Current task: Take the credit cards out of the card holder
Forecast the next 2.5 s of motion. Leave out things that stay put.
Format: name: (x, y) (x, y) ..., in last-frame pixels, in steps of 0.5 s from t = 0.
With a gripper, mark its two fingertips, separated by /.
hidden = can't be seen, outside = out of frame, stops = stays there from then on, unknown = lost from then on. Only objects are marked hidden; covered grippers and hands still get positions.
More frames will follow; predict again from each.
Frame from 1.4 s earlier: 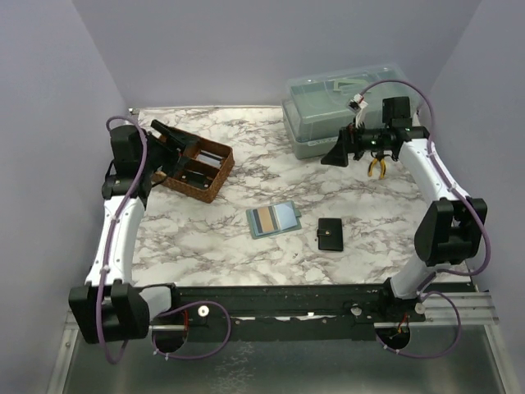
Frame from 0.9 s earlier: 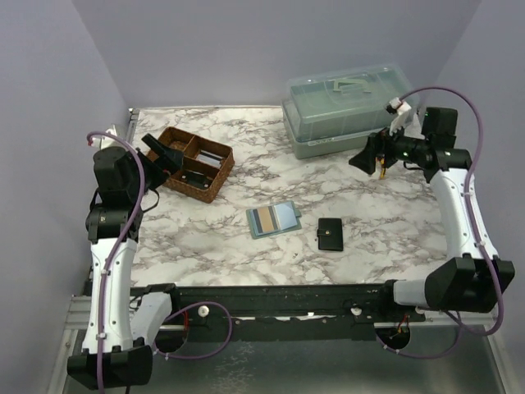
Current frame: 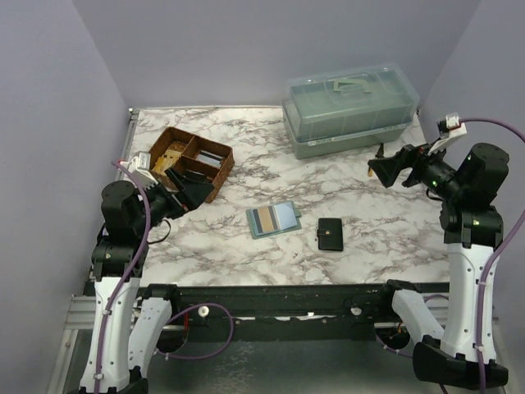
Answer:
robot's right gripper: (371, 160)/(397, 153) (373, 155)/(398, 152) (374, 154)/(399, 152) (377, 153)/(402, 151) stops

